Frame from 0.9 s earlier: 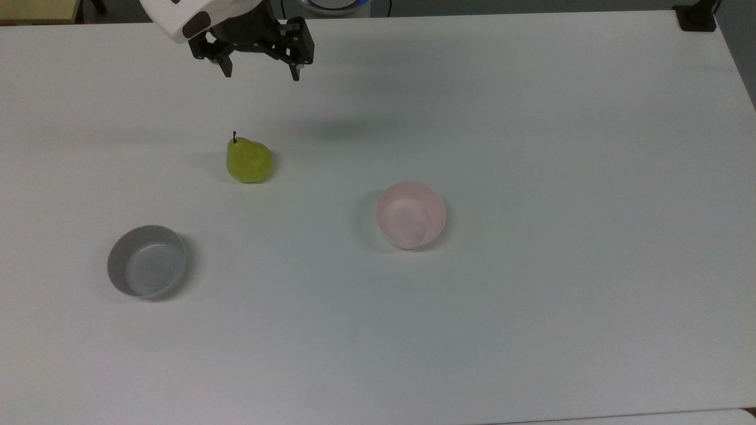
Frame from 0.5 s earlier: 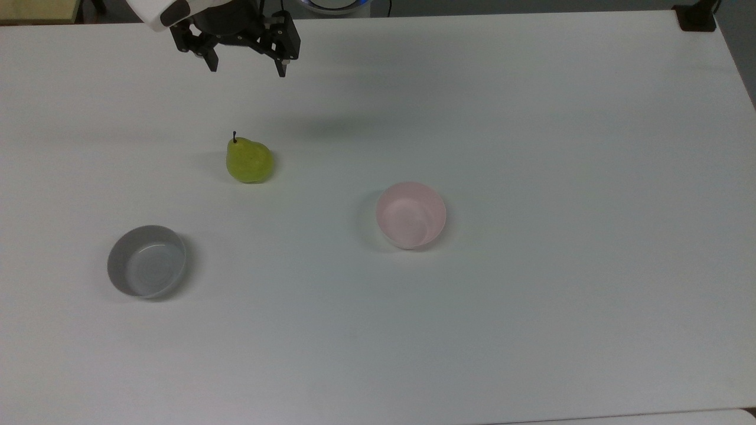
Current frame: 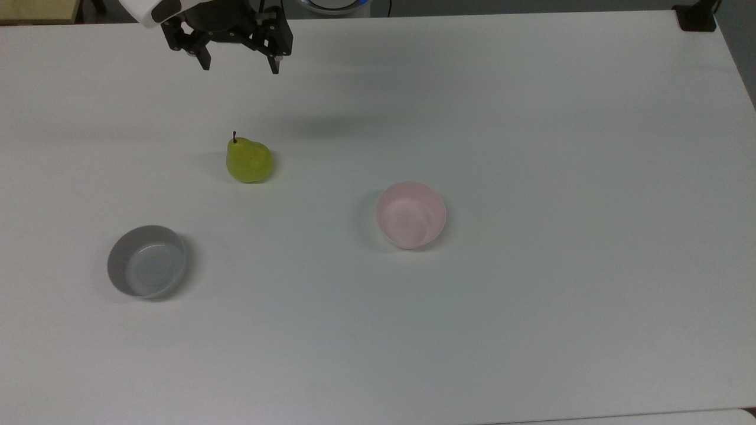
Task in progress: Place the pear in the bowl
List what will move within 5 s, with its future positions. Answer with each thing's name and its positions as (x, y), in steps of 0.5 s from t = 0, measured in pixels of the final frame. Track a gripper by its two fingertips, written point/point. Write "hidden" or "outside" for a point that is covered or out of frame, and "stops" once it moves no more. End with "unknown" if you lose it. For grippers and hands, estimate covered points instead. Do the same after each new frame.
green pear: (249, 159) (249, 159) (249, 159) (244, 160) (243, 159) (265, 137) (336, 148) (403, 193) (408, 218) stops
gripper: (212, 66)/(274, 70) (209, 106)/(267, 105) (210, 146)/(263, 144) (218, 160)/(266, 158) (218, 159)/(262, 157) (192, 111)/(242, 111) (329, 139)/(379, 143) (383, 205)/(429, 209) (384, 211)/(435, 216) (340, 153)/(401, 159) (221, 87)/(282, 95)

